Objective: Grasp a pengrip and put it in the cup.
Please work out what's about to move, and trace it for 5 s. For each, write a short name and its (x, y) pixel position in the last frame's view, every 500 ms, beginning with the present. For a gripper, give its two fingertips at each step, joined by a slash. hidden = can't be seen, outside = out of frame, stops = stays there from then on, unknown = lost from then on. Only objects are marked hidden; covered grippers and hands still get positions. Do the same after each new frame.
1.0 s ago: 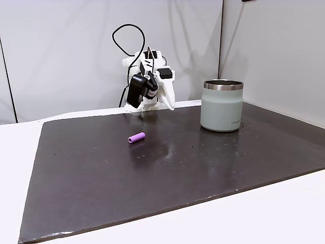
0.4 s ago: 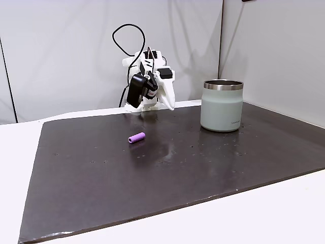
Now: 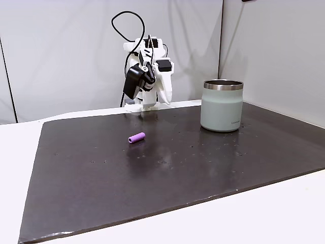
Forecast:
purple pen grip: (137, 138) (137, 138) (137, 138) (137, 138) (137, 138) (137, 138) (137, 134) (158, 108) (187, 80) hidden hidden
white robot gripper: (168, 104)/(170, 105) (158, 117)/(160, 118) (147, 123)/(149, 124) (140, 123)/(148, 126) (133, 130)/(143, 134) (126, 138)/(137, 143) (132, 134)/(141, 138) (155, 108)/(160, 111) (189, 77)/(198, 79) (202, 73)/(218, 71) (215, 69)/(238, 63)

